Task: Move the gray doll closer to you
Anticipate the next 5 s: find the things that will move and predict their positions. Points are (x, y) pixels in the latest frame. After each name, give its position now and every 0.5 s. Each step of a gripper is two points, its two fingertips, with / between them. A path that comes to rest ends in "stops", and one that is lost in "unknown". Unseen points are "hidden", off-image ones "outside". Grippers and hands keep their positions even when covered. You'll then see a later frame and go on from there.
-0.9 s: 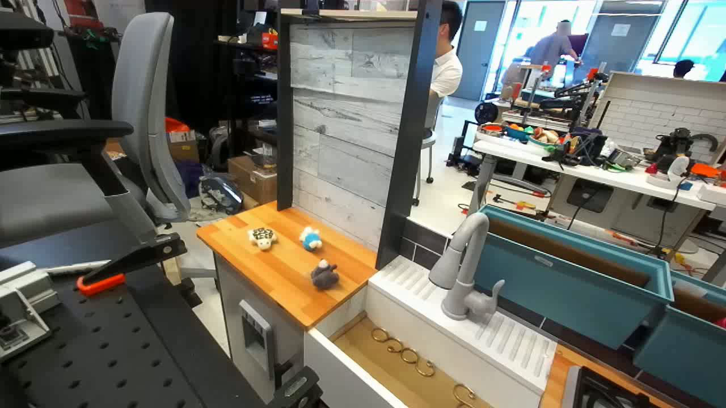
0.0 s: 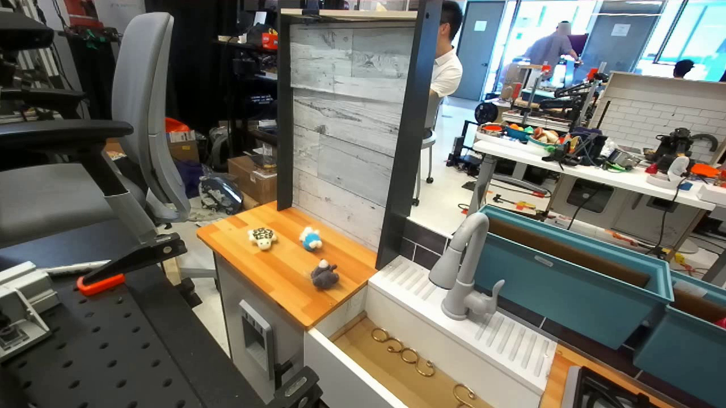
gray plush doll: (324, 275) (324, 275) (324, 275) (324, 275) (324, 275) (324, 275) (324, 275) (324, 275) (324, 275) (319, 276) (301, 274)
gripper: outside outside (224, 114)/(178, 75) (271, 203)/(226, 173) (310, 259)/(262, 236) (324, 284)/(276, 268) (327, 282)/(281, 275) (345, 265)/(302, 265) (345, 282)/(308, 283) (338, 285)/(324, 286) (309, 284)/(302, 285)

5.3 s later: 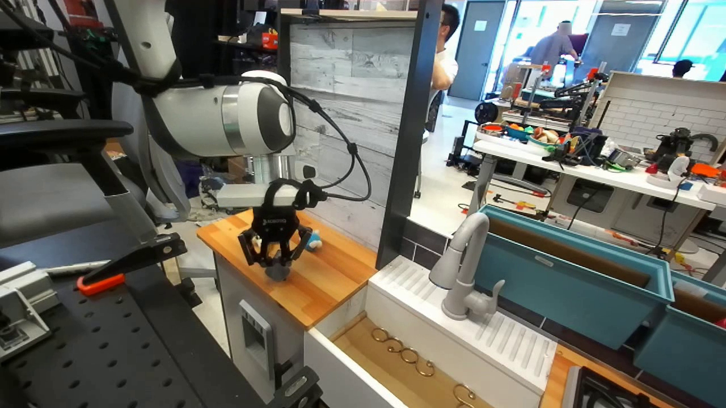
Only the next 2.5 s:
gripper: (284, 279)/(278, 279) (280, 282)/(273, 282) (293, 280)/(266, 282) (296, 273)/(250, 275) (255, 217)/(207, 211) (242, 167)/(197, 153)

